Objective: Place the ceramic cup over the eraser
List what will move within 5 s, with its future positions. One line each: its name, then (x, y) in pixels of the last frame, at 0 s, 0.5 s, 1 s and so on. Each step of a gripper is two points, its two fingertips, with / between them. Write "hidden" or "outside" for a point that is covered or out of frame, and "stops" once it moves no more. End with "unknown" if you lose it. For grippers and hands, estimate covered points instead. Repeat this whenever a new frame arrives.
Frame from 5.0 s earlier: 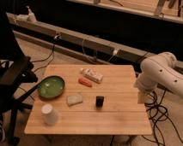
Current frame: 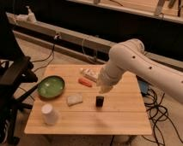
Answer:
robot's right gripper: (100, 95)/(96, 83) (89, 96)/(84, 84) (86, 98)/(82, 86) (81, 100)/(76, 89) (71, 102)/(67, 90) (82, 103)/(77, 92) (84, 108)/(75, 87) (74, 108)/(65, 88) (61, 106)/(55, 93) (61, 108)/(55, 96) (58, 110)/(51, 99)

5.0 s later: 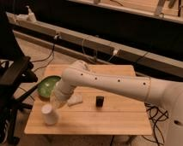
white ceramic cup: (50, 115) (51, 114) (53, 113) (54, 112) (55, 111) (57, 110) (58, 109) (60, 108) (61, 107) (63, 107) (64, 106)
robot's right gripper: (58, 110)/(51, 99) (59, 115)/(48, 97) (53, 119)/(43, 103) (49, 117)/(43, 108) (48, 116)/(42, 107) (52, 115)/(46, 105) (55, 110)/(50, 99) (53, 113)/(48, 102) (57, 109)/(53, 98) (56, 110)/(52, 98) (60, 109)/(57, 97)

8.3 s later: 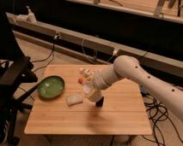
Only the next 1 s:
robot's right gripper: (85, 96)/(83, 84) (87, 97)/(85, 85) (87, 90)/(87, 87)

